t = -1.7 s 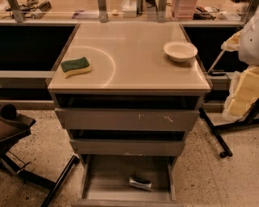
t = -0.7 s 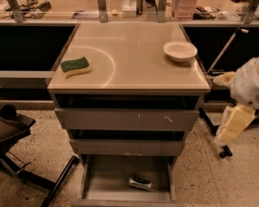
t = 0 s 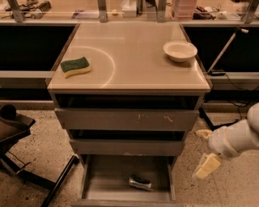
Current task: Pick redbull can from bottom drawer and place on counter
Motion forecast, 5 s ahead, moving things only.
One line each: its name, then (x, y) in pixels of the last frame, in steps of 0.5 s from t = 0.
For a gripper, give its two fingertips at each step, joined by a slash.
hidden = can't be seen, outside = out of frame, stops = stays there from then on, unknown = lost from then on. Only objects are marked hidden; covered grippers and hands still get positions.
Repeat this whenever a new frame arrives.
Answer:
robot gripper: (195, 177)/(196, 132) (188, 188)/(193, 147) (181, 198)/(190, 161) (165, 200)/(178, 169) (136, 186)/(155, 166) (131, 191)/(151, 172) (123, 195)/(144, 174) (116, 197)/(139, 175) (116, 191)/(140, 173) (117, 183)/(143, 169) (116, 185)/(142, 169)

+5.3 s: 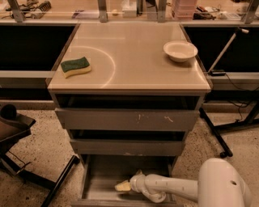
silver Red Bull can: (140, 183) (140, 183) (140, 183) (140, 183) (140, 184) (145, 187) (155, 185) (175, 179) (196, 173) (196, 172) (195, 167)
robot gripper: (115, 188)/(140, 171) (117, 188)/(142, 172) (118, 188)/(143, 172) (122, 184)/(141, 172) (127, 180)/(138, 172) (132, 178)/(143, 172) (140, 173)/(151, 167) (158, 165)/(167, 161) (175, 160)/(186, 157) (174, 158)/(186, 154) (175, 154)/(185, 148)

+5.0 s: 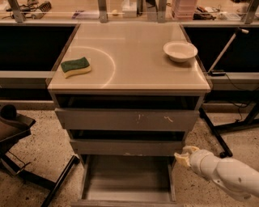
silver Red Bull can: (195, 167) (200, 169) (208, 178) (202, 149) (197, 119) (187, 92) (167, 68) (165, 62) hidden hidden (149, 61)
robot gripper: (175, 154)/(185, 148) (185, 158)/(198, 152) (193, 166)/(209, 162) (187, 137)/(204, 131) (181, 108)/(200, 100) (170, 81)/(190, 72) (151, 59)/(169, 48) (149, 53)/(166, 43) (143, 43)/(159, 34) (137, 39)/(150, 30) (133, 51)/(145, 43)

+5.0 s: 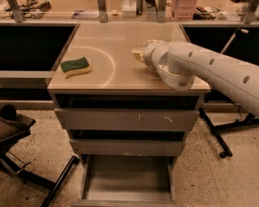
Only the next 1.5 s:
silver Red Bull can: (149, 61) (148, 67) stops
robot gripper: (133, 51)/(145, 43) (132, 59)/(144, 51) (132, 59)/(144, 51) (132, 59)/(149, 48)

